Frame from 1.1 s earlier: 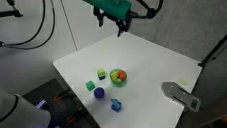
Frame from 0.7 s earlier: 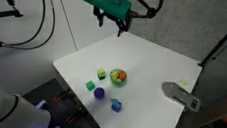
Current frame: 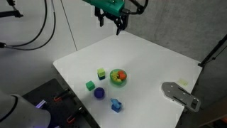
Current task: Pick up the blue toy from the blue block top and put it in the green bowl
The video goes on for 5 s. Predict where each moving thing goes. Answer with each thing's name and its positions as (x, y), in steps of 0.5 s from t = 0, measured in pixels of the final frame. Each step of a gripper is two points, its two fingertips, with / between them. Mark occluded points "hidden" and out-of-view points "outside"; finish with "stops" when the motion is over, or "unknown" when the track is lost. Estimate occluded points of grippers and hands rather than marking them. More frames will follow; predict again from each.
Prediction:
light blue toy: (116, 103) (116, 103) (116, 103) (116, 103) (116, 103) (116, 103) (116, 103) (116, 103) (116, 103) (116, 103) (115, 97)
gripper: (117, 35)/(102, 27) (125, 46)/(113, 38) (129, 65)/(118, 56) (123, 82)/(113, 73) (119, 96)/(111, 86) (118, 102)/(112, 92) (116, 105)/(115, 93) (116, 106)/(115, 93) (116, 106)/(116, 94) (115, 108)/(116, 98) (116, 104)/(116, 99)

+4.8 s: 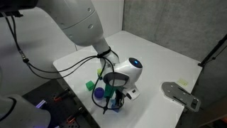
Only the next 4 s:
light blue toy: (116, 103) (115, 88) (115, 74) (116, 69) (120, 73) (123, 75) stops
gripper: (115, 107)/(116, 100) (117, 95)/(117, 91) (115, 76)/(114, 73) (117, 70)/(115, 68) (121, 74)/(120, 72) (122, 73)/(118, 69) (121, 71)/(114, 66) (116, 67)/(107, 62) (104, 60)/(95, 54)

